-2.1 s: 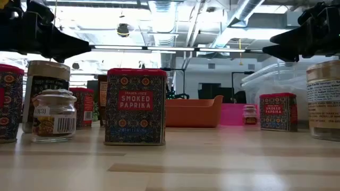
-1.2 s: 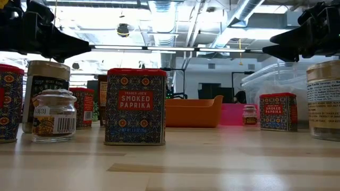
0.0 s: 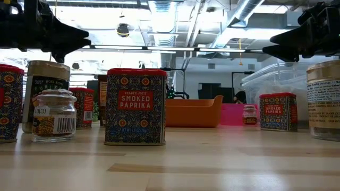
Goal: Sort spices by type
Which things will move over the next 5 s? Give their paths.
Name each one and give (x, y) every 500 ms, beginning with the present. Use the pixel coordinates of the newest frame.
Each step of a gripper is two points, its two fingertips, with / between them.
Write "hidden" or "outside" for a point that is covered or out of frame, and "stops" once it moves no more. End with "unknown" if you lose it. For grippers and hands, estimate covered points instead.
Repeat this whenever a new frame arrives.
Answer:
smoked paprika tin with red lid: (278, 112) (278, 112) (278, 112) (278, 112) (278, 112) (278, 112) (278, 112) (277, 112) (262, 111) (260, 111) (237, 85)
robot's left gripper: (90, 48)/(89, 43) (90, 51)/(88, 46) (95, 51)/(96, 46) (105, 46)/(107, 42) (104, 41)/(106, 38) (104, 37)/(106, 36) (103, 42)/(105, 40) (103, 43)/(104, 42) stops
robot's right gripper: (268, 41)/(261, 52) (268, 41)/(261, 52) (268, 29)/(261, 44) (258, 46)/(254, 57) (263, 78)/(261, 79) (285, 79)/(294, 79) (283, 97)/(295, 93) (270, 100)/(281, 97) (255, 85)/(267, 88) (259, 115)/(263, 110) (243, 96)/(243, 98)

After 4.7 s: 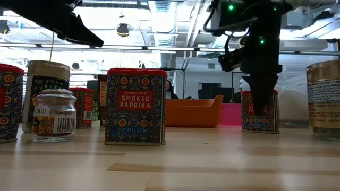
smoked paprika tin with red lid: (260, 111) (222, 68) (211, 66) (196, 74) (180, 86) (178, 96) hidden hidden hidden hidden hidden
robot's left gripper: (102, 45)/(103, 43) (101, 47)/(102, 46) (99, 51)/(100, 48) (98, 52)/(99, 49) (96, 56)/(97, 53) (97, 55)/(99, 51) (96, 55)/(98, 51) (96, 56)/(98, 52) (93, 60)/(94, 57) stops
robot's right gripper: (257, 114)/(260, 110) (220, 65)/(219, 70) (207, 63)/(211, 63) (185, 81)/(185, 79) (177, 90)/(172, 88) (178, 94)/(177, 93) (176, 106)/(176, 104) (170, 85)/(170, 84) (151, 69)/(145, 77) (135, 41)/(131, 57) (121, 25)/(134, 44)

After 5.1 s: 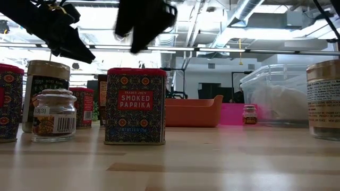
smoked paprika tin with red lid: (136, 107) (137, 107) (137, 107) (140, 107) (154, 59) (172, 67) (181, 81) (176, 92) hidden hidden hidden
robot's left gripper: (92, 61)/(94, 58) (91, 62)/(92, 60) (91, 63)/(92, 60) (91, 63)/(92, 60) (94, 60)/(94, 57) (100, 62)/(99, 60) (102, 58)/(102, 55) (103, 55)/(102, 54) (102, 56)/(102, 55) (101, 58)/(101, 56) (99, 58)/(98, 54)
robot's right gripper: (121, 41)/(135, 57) (110, 68)/(133, 77) (119, 75)/(141, 79) (126, 103)/(140, 100) (150, 59)/(155, 60) (168, 68)/(169, 64) (181, 84)/(179, 81) (173, 94)/(172, 90) (171, 99)/(171, 95) (162, 87)/(164, 83) (134, 68)/(138, 68)

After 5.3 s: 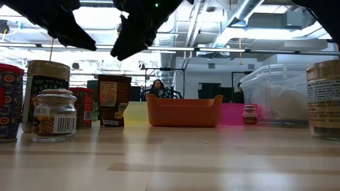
furikake jar with gold lid: (46, 97) (46, 97) (47, 97) (50, 97) (60, 91) (87, 75) (113, 59) (146, 59) (166, 80) (168, 100) (168, 104)
robot's left gripper: (96, 49)/(95, 44) (72, 34)/(57, 19) (56, 52)/(35, 42) (74, 60)/(42, 50) (75, 81)/(47, 79) (73, 79)/(50, 76) (117, 44)/(106, 39) (148, 47)/(147, 41) (171, 77)/(173, 75) (171, 85)/(172, 84) (171, 73)/(173, 71)
robot's right gripper: (112, 55)/(119, 59) (103, 55)/(112, 61) (99, 49)/(110, 57) (123, 64)/(131, 67) (120, 60)/(130, 65) (139, 67)/(146, 68) (167, 79)/(171, 77) (195, 42)/(200, 46) (209, 53)/(213, 55) (223, 52)/(224, 54) (235, 44)/(236, 49)

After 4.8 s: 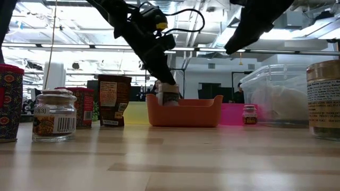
furikake jar with gold lid: (331, 100) (331, 100) (331, 100) (336, 100) (338, 100) (338, 100) (336, 99) (325, 91) (223, 72) (199, 86) (199, 97)
robot's left gripper: (171, 84)/(173, 83) (159, 44)/(158, 38) (136, 30)/(129, 18) (132, 29)/(124, 18) (131, 33)/(124, 24) (130, 35)/(124, 28) (128, 37)/(123, 30) (129, 37)/(124, 29) (126, 53)/(120, 44) (117, 55)/(108, 46) (115, 61)/(107, 54)
robot's right gripper: (224, 50)/(226, 54) (265, 57)/(265, 66) (297, 76)/(300, 81) (323, 73)/(311, 77) outside/(312, 79) outside/(314, 82) outside/(329, 90) (338, 80)/(311, 84) (226, 64)/(220, 66) (199, 81)/(198, 78) (197, 94)/(196, 91)

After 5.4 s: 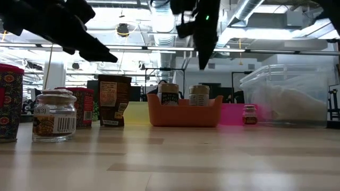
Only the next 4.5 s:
furikake jar with gold lid: hidden hidden hidden hidden hidden (339, 82) (272, 80) (198, 79) (188, 82) (188, 91)
robot's left gripper: (116, 59)/(109, 52) (112, 62)/(103, 49) (107, 62)/(94, 43) (104, 68)/(90, 50) (102, 71)/(88, 54) (95, 68)/(78, 46) (98, 58)/(83, 39) (91, 61)/(77, 42) (92, 53)/(80, 38) (90, 52)/(78, 34)
robot's right gripper: (202, 70)/(202, 69) (283, 44)/(273, 53) outside outside outside outside (251, 81)/(248, 89) (190, 73)/(185, 72) (188, 80)/(185, 78) (187, 89)/(184, 87)

